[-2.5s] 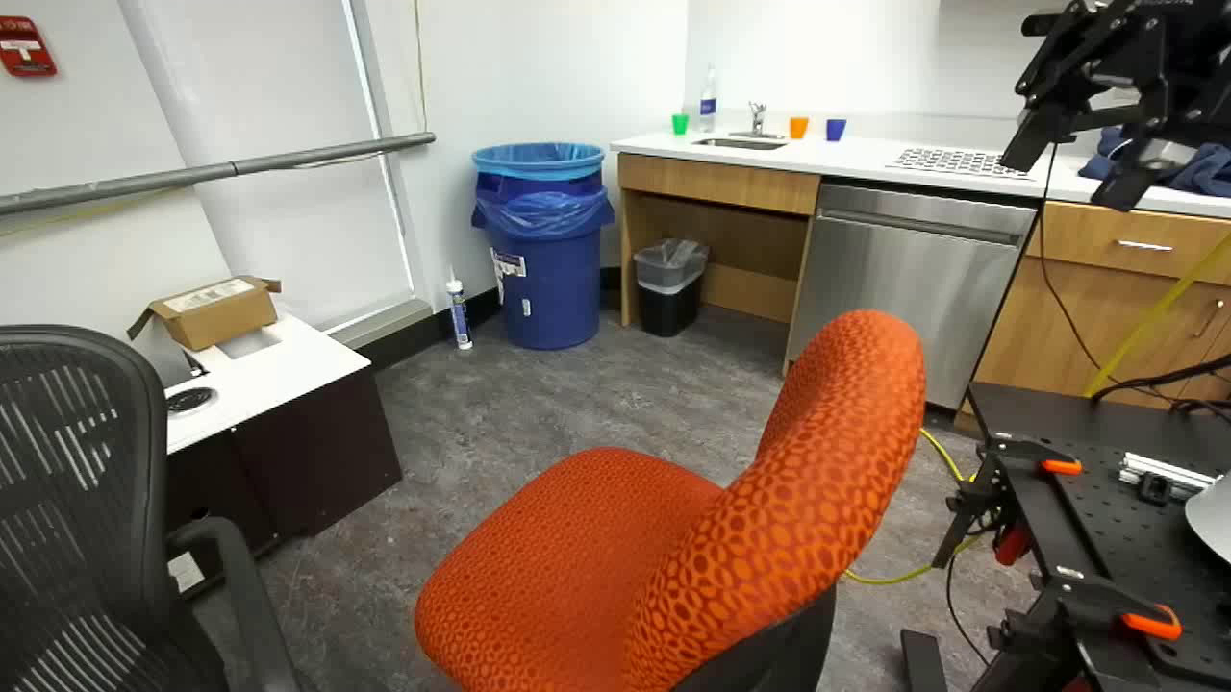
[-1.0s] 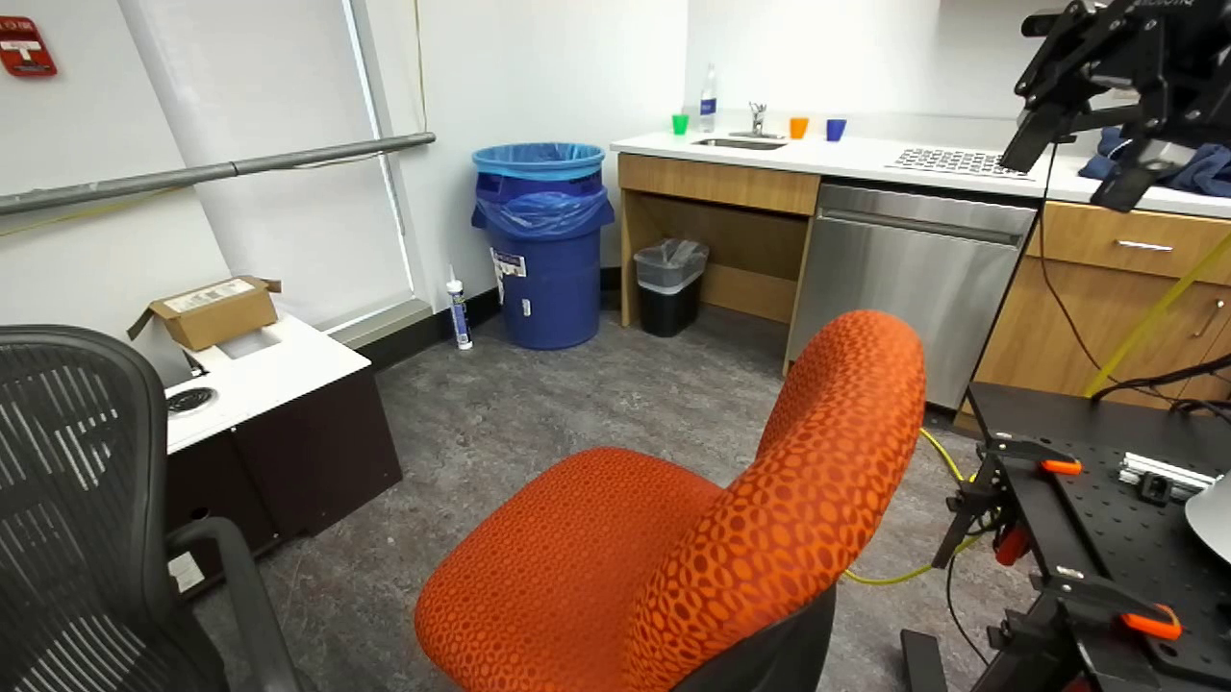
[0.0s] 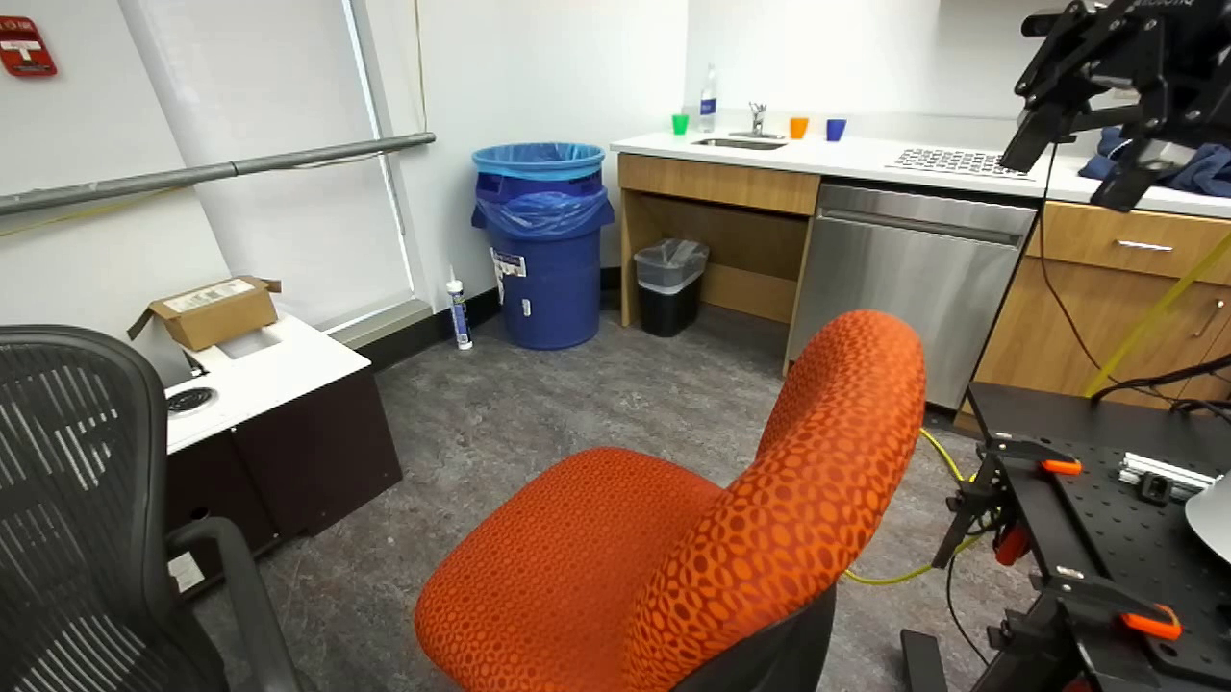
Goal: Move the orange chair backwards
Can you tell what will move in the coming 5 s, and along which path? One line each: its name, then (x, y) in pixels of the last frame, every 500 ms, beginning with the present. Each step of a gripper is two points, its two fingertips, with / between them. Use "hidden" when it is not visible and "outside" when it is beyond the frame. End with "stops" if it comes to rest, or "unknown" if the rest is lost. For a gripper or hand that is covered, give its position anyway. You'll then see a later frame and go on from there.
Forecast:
gripper: (1016, 166)/(1102, 204) (1016, 166)/(1102, 204) (1014, 186)/(1093, 231) (1041, 233)/(1119, 292) (1066, 264)/(1143, 328) (1038, 292)/(1098, 355) (1011, 335)/(1042, 377) (1001, 334)/(1045, 395) (967, 351)/(1001, 410) (943, 373)/(974, 430) (922, 363)/(958, 420)

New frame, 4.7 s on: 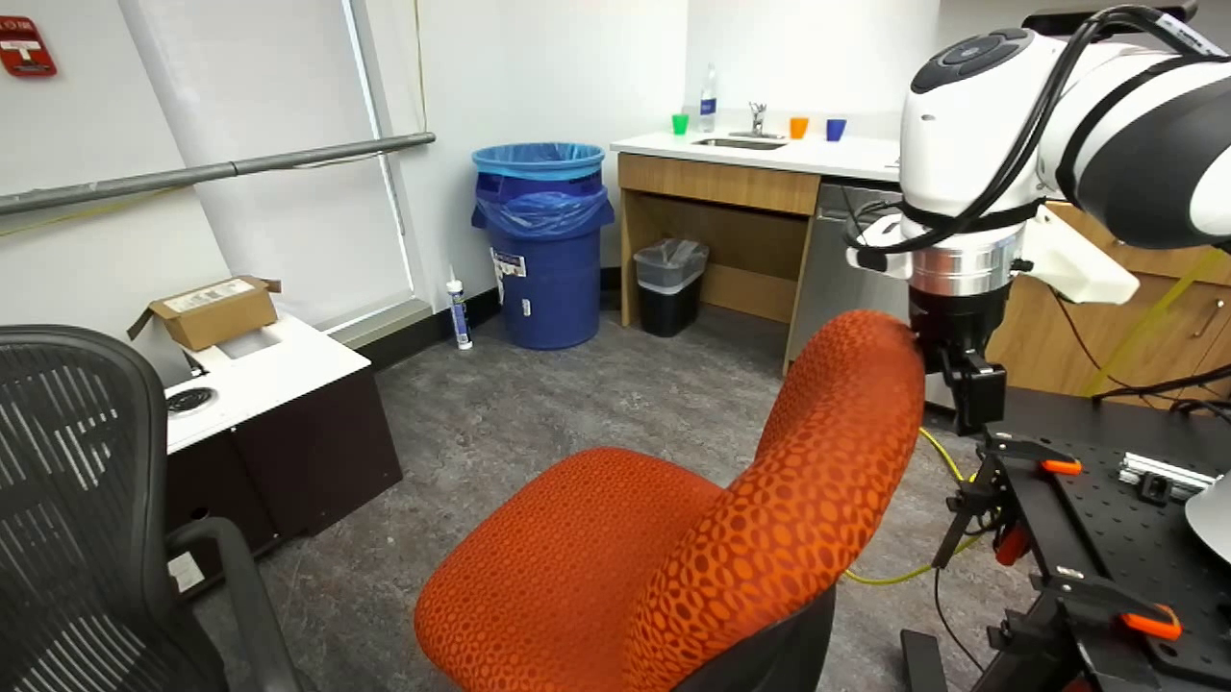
orange office chair: (692, 542) (689, 540) (689, 540) (688, 539) (682, 535) (660, 532) (638, 531) (629, 528) stops
gripper: (930, 371)/(964, 429) (915, 354)/(950, 410) (911, 349)/(945, 404) (907, 346)/(939, 401) (875, 319)/(901, 372) (823, 289)/(843, 341) (785, 278)/(800, 328) (770, 271)/(785, 321) (769, 269)/(784, 319) (826, 303)/(841, 360) (865, 343)/(891, 407)

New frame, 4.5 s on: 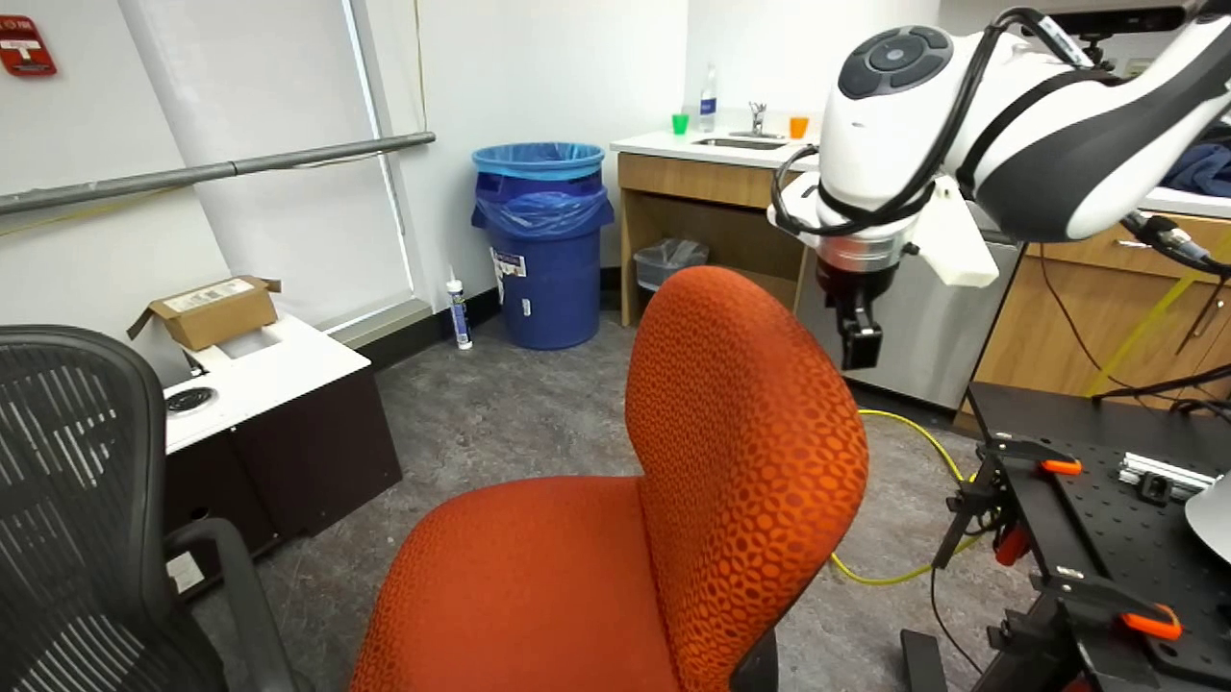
orange office chair: (627, 527) (627, 527) (627, 527) (626, 526) (610, 522) (594, 517) (578, 512) (557, 505) (537, 499) stops
gripper: (832, 307)/(847, 365) (865, 344)/(891, 408) (865, 355)/(891, 420) (858, 372)/(882, 437) (829, 371)/(852, 434) (796, 343)/(819, 400) (759, 314)/(777, 366) (729, 290)/(748, 341) (686, 242)/(703, 297) (636, 212)/(643, 270) (625, 240)/(634, 301)

